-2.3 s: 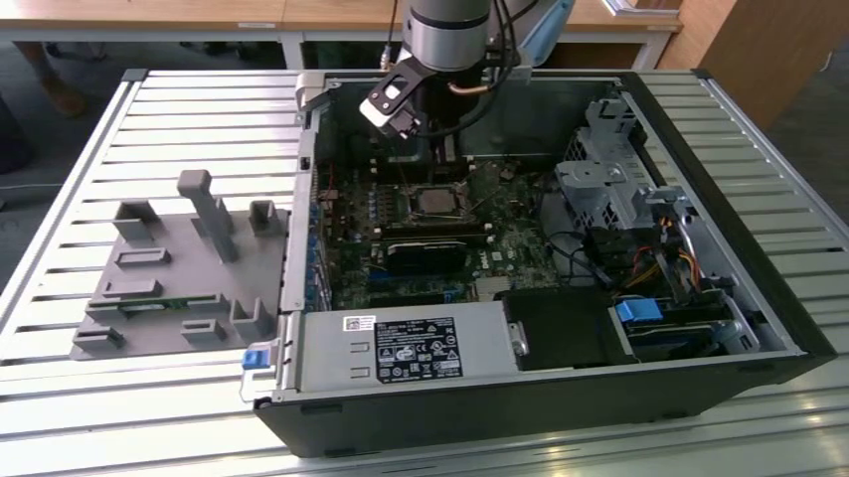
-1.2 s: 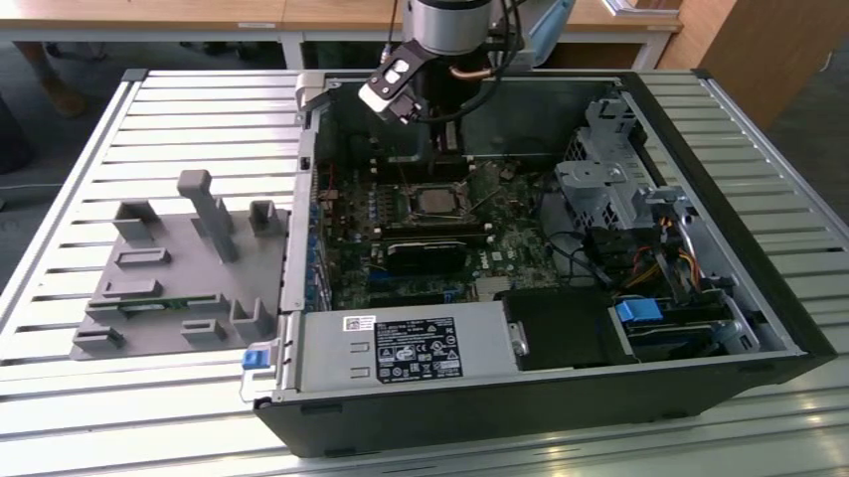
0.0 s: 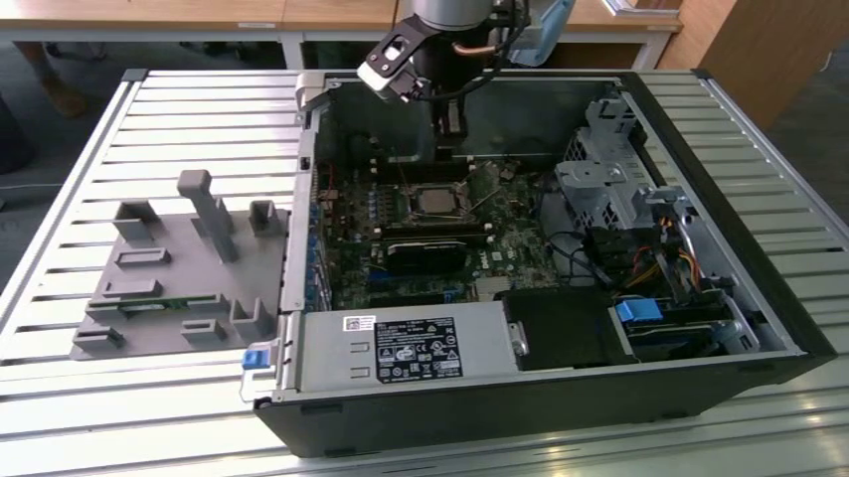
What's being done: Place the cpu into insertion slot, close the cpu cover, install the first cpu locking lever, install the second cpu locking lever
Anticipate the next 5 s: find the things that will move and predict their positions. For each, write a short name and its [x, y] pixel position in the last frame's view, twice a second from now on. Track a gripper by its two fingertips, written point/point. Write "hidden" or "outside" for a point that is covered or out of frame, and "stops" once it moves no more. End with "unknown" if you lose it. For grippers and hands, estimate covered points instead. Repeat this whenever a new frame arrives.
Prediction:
gripper: [442, 164]/[442, 164] [443, 170]/[443, 169] [447, 174]/[447, 173] [462, 174]/[462, 173] [471, 174]/[471, 173] [471, 173]/[471, 173] [473, 173]/[473, 172] [478, 172]/[478, 171] [483, 171]/[483, 171] [489, 170]/[489, 170] [494, 170]/[494, 170]

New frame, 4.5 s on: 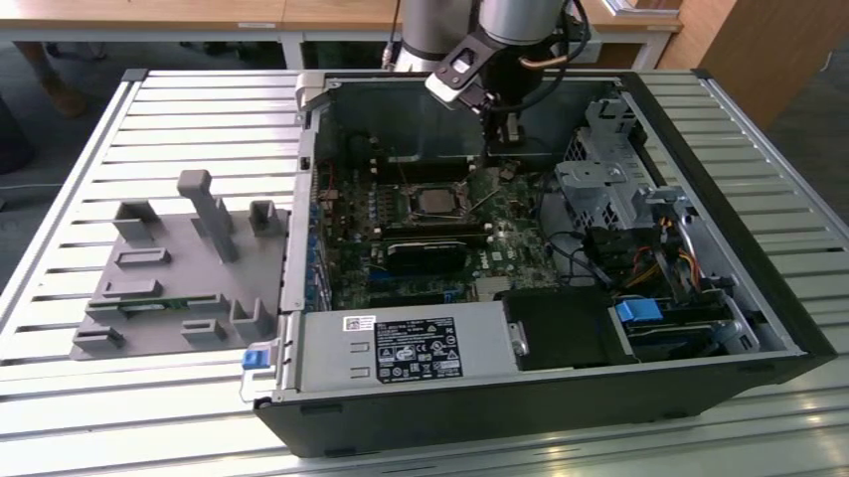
gripper: [489, 170]/[489, 170] [494, 170]/[494, 170] [496, 172]/[496, 171] [499, 172]/[499, 172] [501, 173]/[501, 172] [505, 172]/[504, 172] [508, 172]/[508, 172] [508, 175]/[508, 174] [507, 178]/[507, 178] [501, 179]/[501, 179] [496, 179]/[495, 179]

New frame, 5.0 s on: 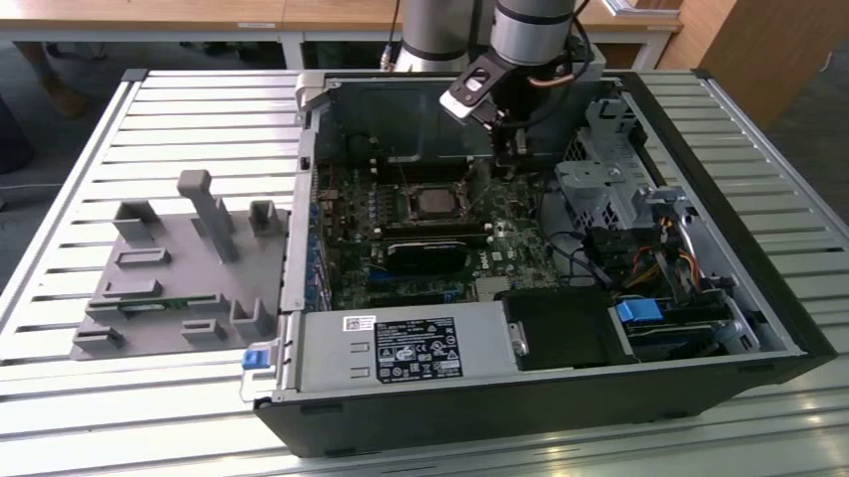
gripper: [496, 179]/[495, 179] [491, 179]/[491, 179] [489, 180]/[489, 179] [487, 180]/[487, 179] [486, 180]/[486, 179] [484, 180]/[484, 180] [482, 181]/[482, 181] stops

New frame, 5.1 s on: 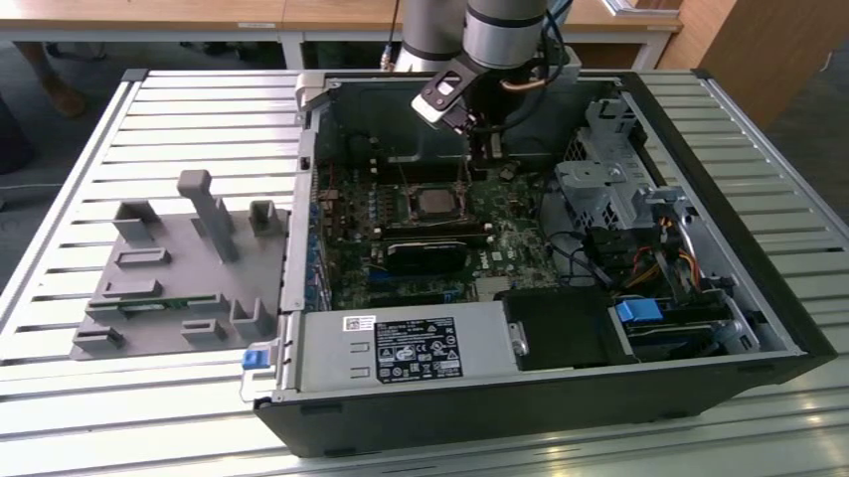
metal CPU socket cover: [459, 179] [449, 189] [439, 198] stops
gripper: [476, 183]/[476, 183] [474, 183]/[474, 183] [472, 185]/[472, 185] [467, 186]/[466, 186] [460, 187]/[460, 186] [457, 187]/[457, 186] [454, 187]/[454, 187] [450, 187]/[450, 187] [445, 187]/[445, 187] stops

